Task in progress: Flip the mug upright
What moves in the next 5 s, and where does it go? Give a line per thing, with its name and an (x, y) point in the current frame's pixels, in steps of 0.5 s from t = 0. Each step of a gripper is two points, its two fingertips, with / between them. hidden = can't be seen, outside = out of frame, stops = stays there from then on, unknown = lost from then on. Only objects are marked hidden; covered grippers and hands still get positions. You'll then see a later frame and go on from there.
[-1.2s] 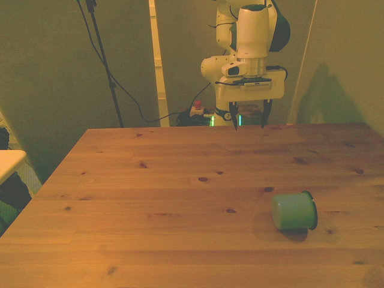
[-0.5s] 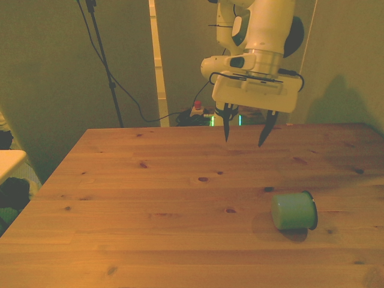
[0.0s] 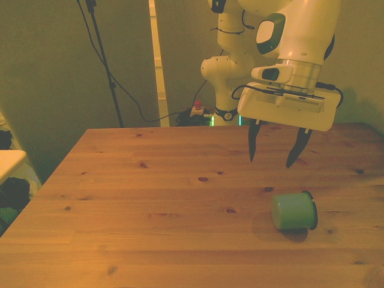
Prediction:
green enamel mug: (295, 211) (295, 211) (295, 211) (295, 211) (295, 211) (295, 211) (292, 211) (285, 213) (291, 208) (306, 198) (298, 187)
gripper: (254, 158)/(288, 165) (282, 176)/(315, 184) (293, 180)/(322, 194) (289, 182)/(314, 201) (283, 185)/(306, 207) (282, 184)/(303, 207) (282, 187)/(299, 205) (279, 194)/(286, 203) (282, 195)/(283, 196) (296, 184)/(296, 184) (281, 186)/(281, 186)

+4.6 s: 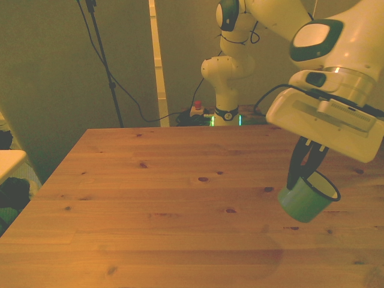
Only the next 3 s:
green enamel mug: (308, 196) (295, 185) (274, 184) (265, 191) (263, 196) stops
gripper: (293, 185)/(293, 185) (277, 183)/(277, 183) (255, 183)/(255, 183) (247, 190)/(247, 190) (247, 194)/(247, 194) (248, 195)/(248, 195) (251, 185)/(258, 185)

